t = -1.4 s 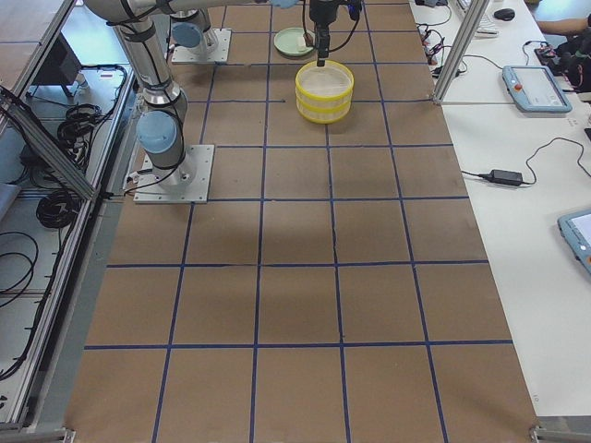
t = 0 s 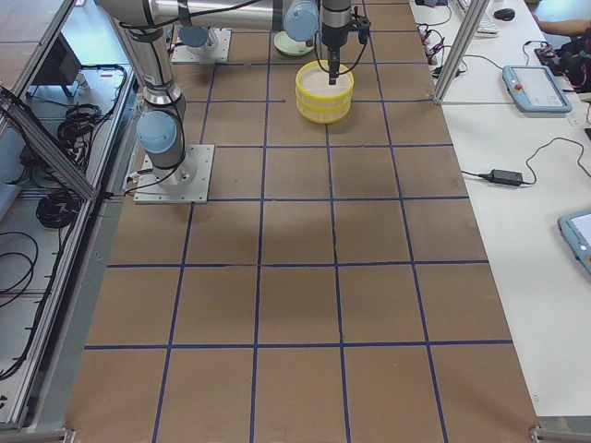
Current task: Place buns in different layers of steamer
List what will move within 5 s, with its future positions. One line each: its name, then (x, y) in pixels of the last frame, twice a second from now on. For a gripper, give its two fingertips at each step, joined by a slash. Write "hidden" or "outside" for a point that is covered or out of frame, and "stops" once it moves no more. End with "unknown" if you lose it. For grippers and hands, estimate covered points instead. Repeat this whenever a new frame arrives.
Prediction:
yellow steamer layer: (324, 85) (324, 85) (324, 85) (325, 85) (330, 88) (335, 90) (337, 110) (337, 133) (337, 136) (336, 136) (335, 113)
right gripper: (332, 85)/(332, 79) (334, 96)/(334, 90) (332, 102)/(332, 95) (330, 104)/(330, 98) (335, 107)/(335, 102) (340, 110)/(340, 106) (343, 131)/(343, 127) (346, 154)/(346, 150) (345, 157)/(345, 153) (345, 156)/(345, 152) (340, 132)/(340, 129)
left gripper: outside outside outside (306, 41)/(306, 37) (307, 41)/(307, 37) (309, 41)/(309, 37) (315, 42)/(315, 38) (322, 44)/(322, 39) (322, 57)/(322, 53) (321, 73)/(321, 68) outside

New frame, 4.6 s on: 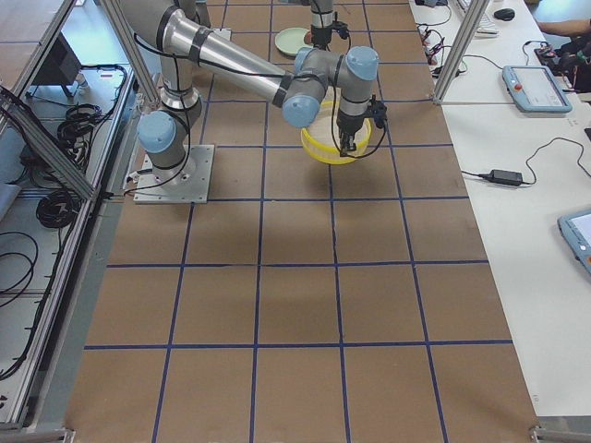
yellow steamer layer: (336, 136) (335, 109) (335, 83) (332, 78) (330, 80) (327, 83) stops
right gripper: (344, 156)/(344, 152) (340, 129)/(340, 125) (335, 101)/(335, 97) (332, 95)/(332, 92) (329, 98)/(329, 95) (326, 101)/(326, 97) (326, 102)/(326, 98) (325, 102)/(325, 98) (326, 103)/(326, 98) (331, 104)/(331, 98) (335, 100)/(335, 93)
left gripper: (321, 75)/(321, 70) outside outside outside outside (311, 41)/(311, 37) outside outside outside outside outside

